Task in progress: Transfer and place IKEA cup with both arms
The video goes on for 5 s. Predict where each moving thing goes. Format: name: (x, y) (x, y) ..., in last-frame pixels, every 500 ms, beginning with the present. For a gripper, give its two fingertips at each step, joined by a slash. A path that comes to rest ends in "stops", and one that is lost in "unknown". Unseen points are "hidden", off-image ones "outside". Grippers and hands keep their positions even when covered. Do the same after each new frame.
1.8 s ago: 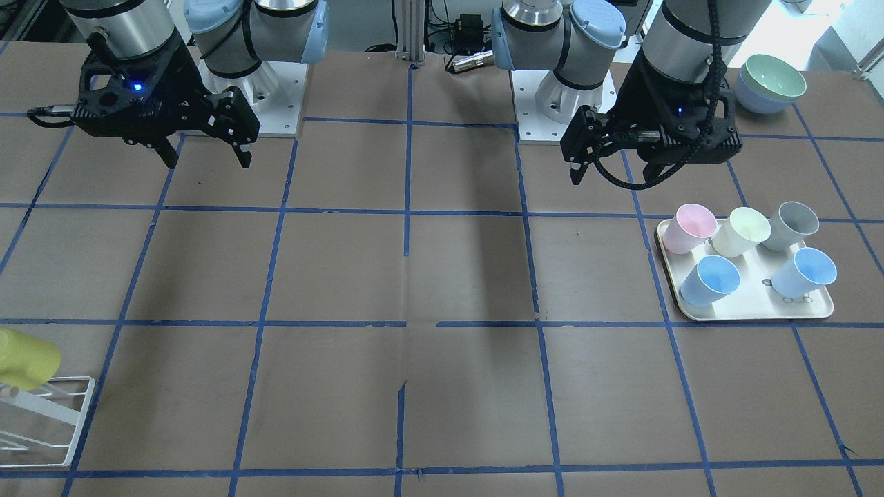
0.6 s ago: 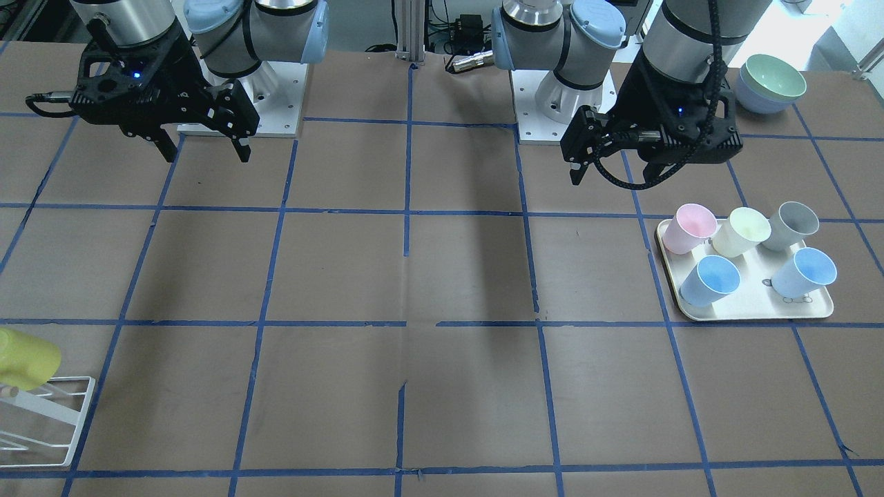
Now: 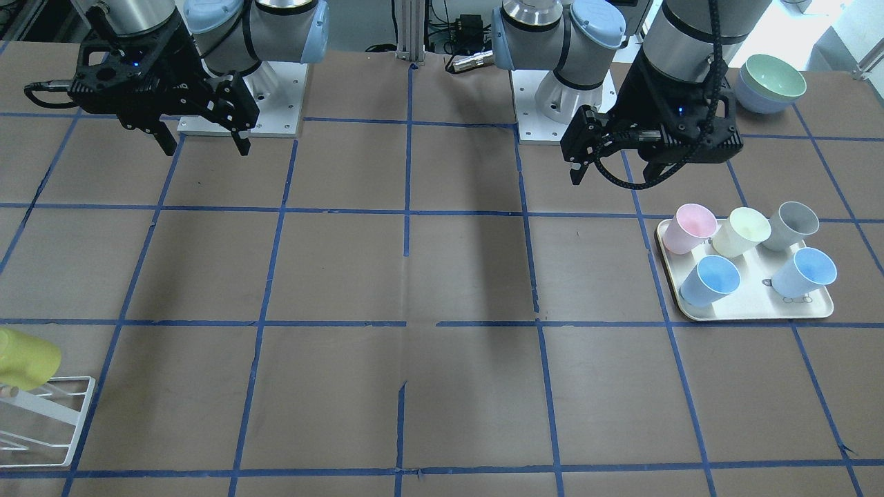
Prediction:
robot's right gripper: (243, 153)/(176, 152) (244, 157)/(178, 156) (241, 158)/(175, 157) (238, 161)/(172, 160) (219, 167)/(152, 164) (126, 208)/(61, 199) (66, 255)/outside (19, 288)/outside (14, 318)/outside (25, 335)/outside (36, 346)/outside

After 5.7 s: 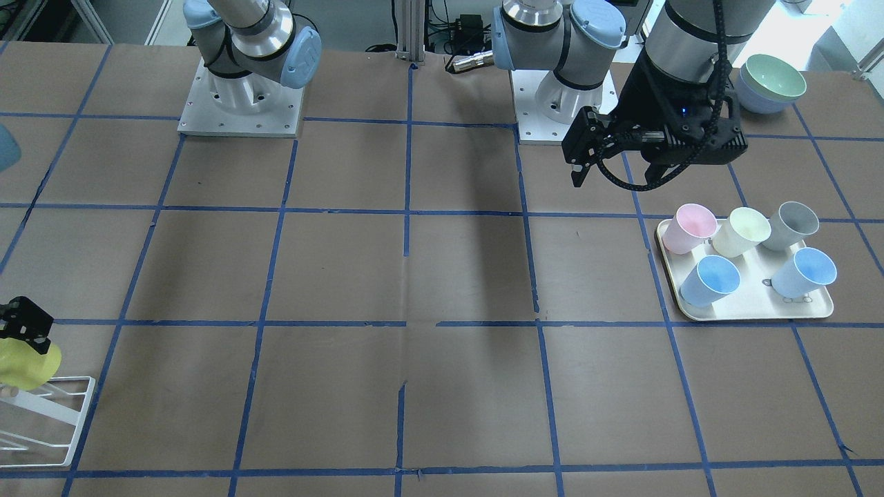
yellow cup: (25, 359) (24, 358) (23, 358) (16, 348) (5, 328) (60, 305) (168, 280) (274, 234) (379, 173) (364, 162) (373, 152)
robot's left gripper: (646, 182)/(579, 182) (647, 182)/(580, 182) (647, 183)/(580, 183) (646, 183)/(579, 183) (636, 186)/(572, 182) (641, 201)/(587, 188) (604, 219)/(567, 198) (550, 204)/(532, 162) (507, 185)/(501, 133) (481, 168)/(477, 108) (469, 158)/(467, 88)
robot's right gripper: (41, 347)/outside (40, 347)/outside (33, 347)/outside (16, 339)/outside outside outside (149, 266)/(101, 276) (311, 228)/(271, 242) (382, 155)/(360, 182) (332, 146)/(341, 172) (367, 141)/(372, 164)

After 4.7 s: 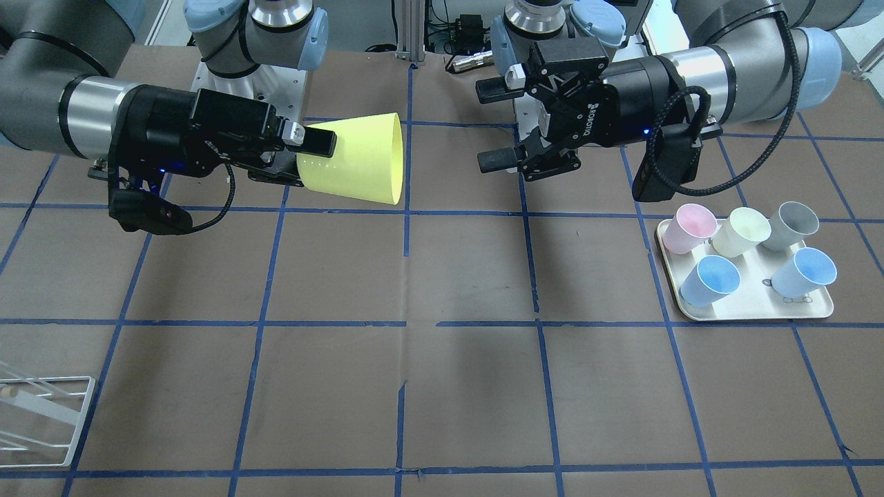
yellow cup: (354, 159) (389, 147) (414, 139) (417, 138) (421, 138) (439, 159) (458, 181) (539, 230) (641, 264) (750, 269) (784, 264)
robot's left gripper: (477, 161)/(476, 96) (456, 153)/(452, 83) (444, 145)/(438, 81) (431, 122)/(428, 96) (429, 114)/(428, 111) (429, 113)/(428, 111) (443, 133)/(442, 131) (540, 221)/(539, 220) (651, 254)/(649, 253) (750, 256)/(749, 256) (779, 254)/(777, 254)
robot's right gripper: (337, 149)/(347, 172) (389, 135)/(390, 157) (401, 132)/(401, 154) (405, 129)/(404, 150) (405, 128)/(404, 149) (398, 133)/(399, 153) (302, 171)/(321, 186) (268, 206)/(259, 210) (268, 206)/(220, 194) (258, 181)/(197, 168) (238, 156)/(170, 148)

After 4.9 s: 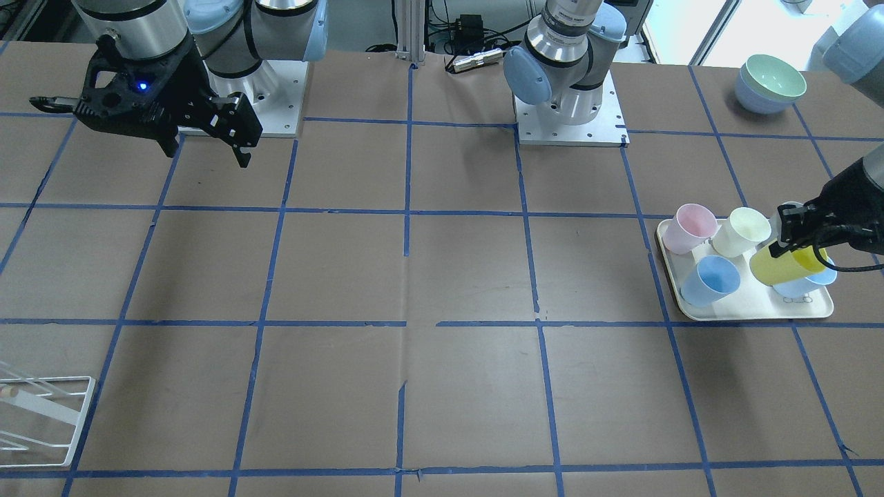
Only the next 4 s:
yellow cup: (787, 264) (776, 265) (765, 266) (753, 268) stops
robot's left gripper: (778, 252)/(777, 252) (762, 267)/(761, 267) (755, 269)/(747, 268) (794, 251)/(750, 246) (800, 197)/(751, 196) (723, 158)/(668, 165) (649, 168)/(587, 171) (634, 168)/(572, 170) (631, 169)/(570, 171)
robot's right gripper: (240, 158)/(173, 150) (231, 155)/(162, 151) (233, 152)/(167, 147) (255, 133)/(190, 128) (256, 131)/(190, 127) (254, 131)/(189, 126) (250, 128)/(185, 123) (246, 124)/(179, 118) (245, 122)/(178, 116)

